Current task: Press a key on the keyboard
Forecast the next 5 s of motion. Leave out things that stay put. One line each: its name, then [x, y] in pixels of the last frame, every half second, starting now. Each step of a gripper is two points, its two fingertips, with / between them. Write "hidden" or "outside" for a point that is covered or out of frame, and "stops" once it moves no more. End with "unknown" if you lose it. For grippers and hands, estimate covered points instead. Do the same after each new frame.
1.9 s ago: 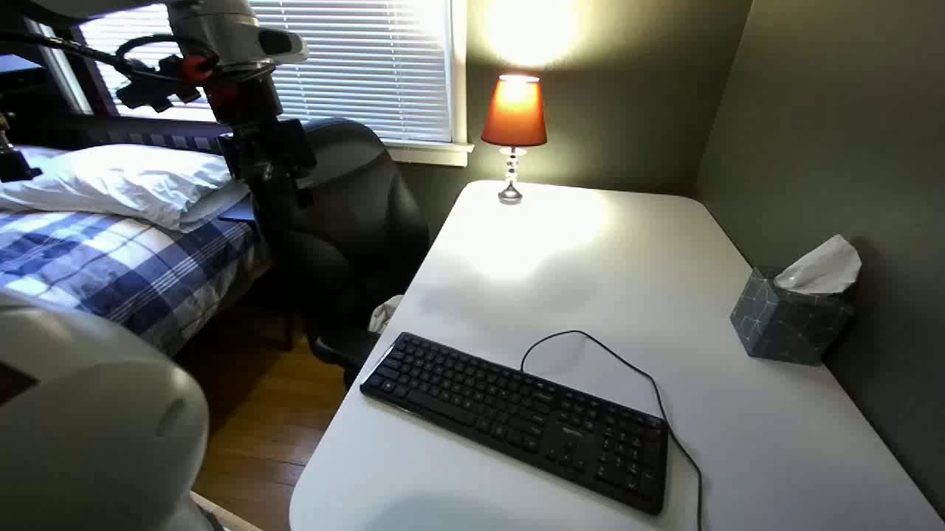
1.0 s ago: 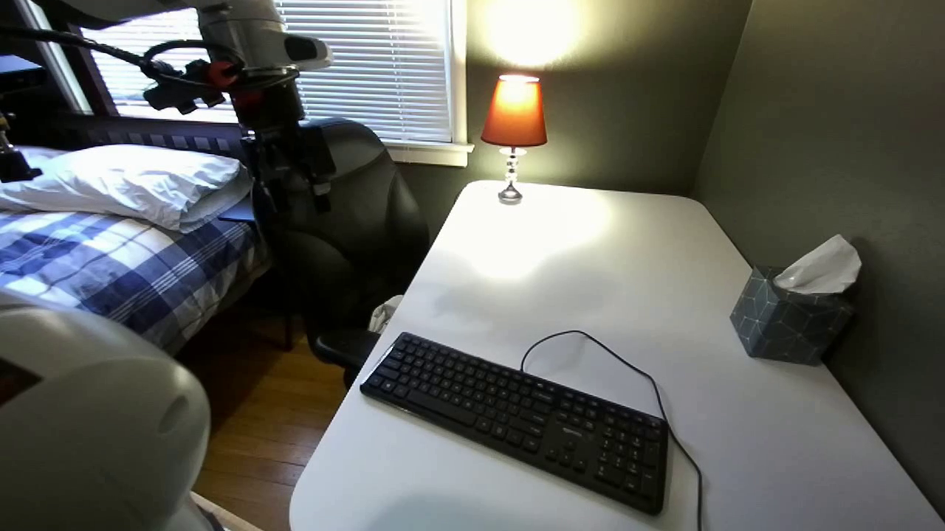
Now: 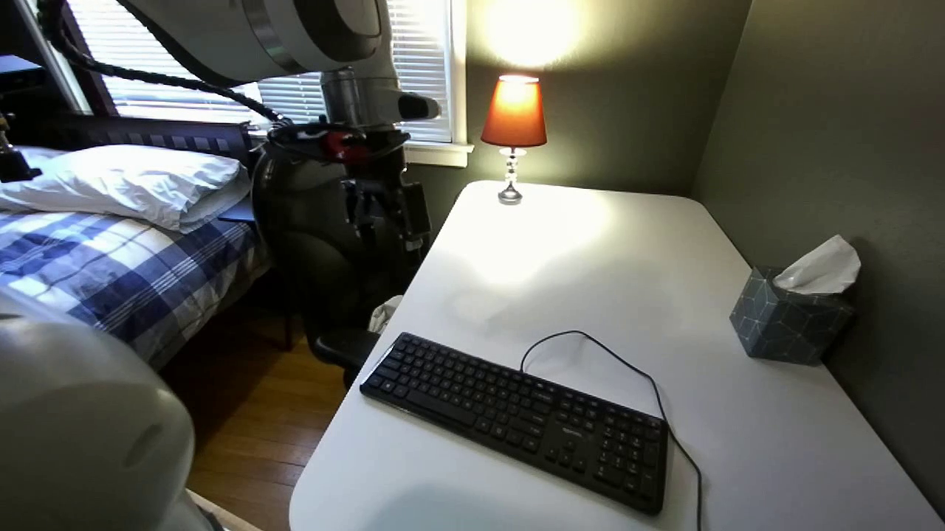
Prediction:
gripper: [414, 266]/[375, 256] [430, 276]/[391, 263] [434, 280]/[392, 267] [461, 296]/[411, 282] [478, 303]/[424, 292] [478, 326]/[434, 316] [467, 339]/[455, 336] [463, 339]/[462, 339] [470, 346]/[469, 346] [471, 354]/[471, 354] [477, 358]/[477, 358]

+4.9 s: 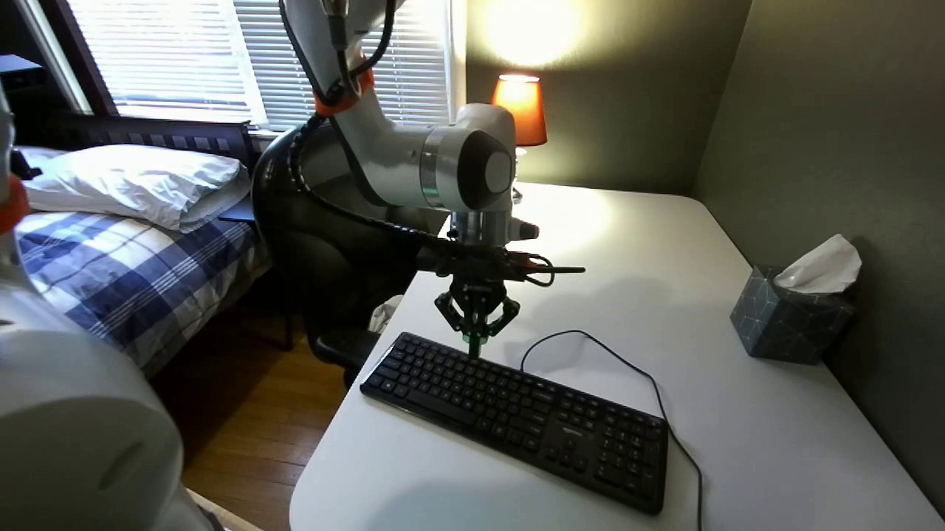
gripper: [476, 357]/[476, 357] [480, 362]/[480, 362] [482, 366]/[482, 366] [483, 370]/[482, 370] stops

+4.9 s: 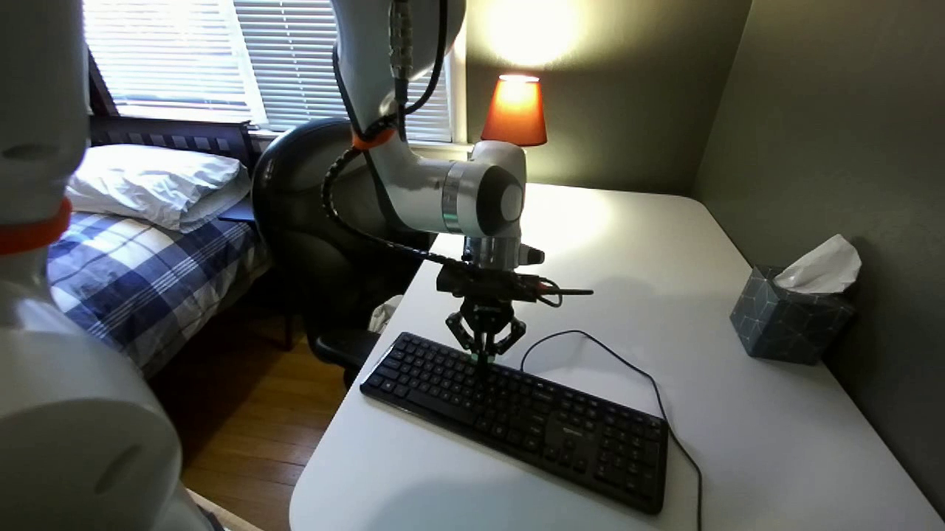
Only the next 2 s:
gripper: [484, 375]/[483, 375] [486, 370]/[485, 370] [496, 365]/[479, 363] [512, 357]/[466, 351] [510, 350]/[456, 341]

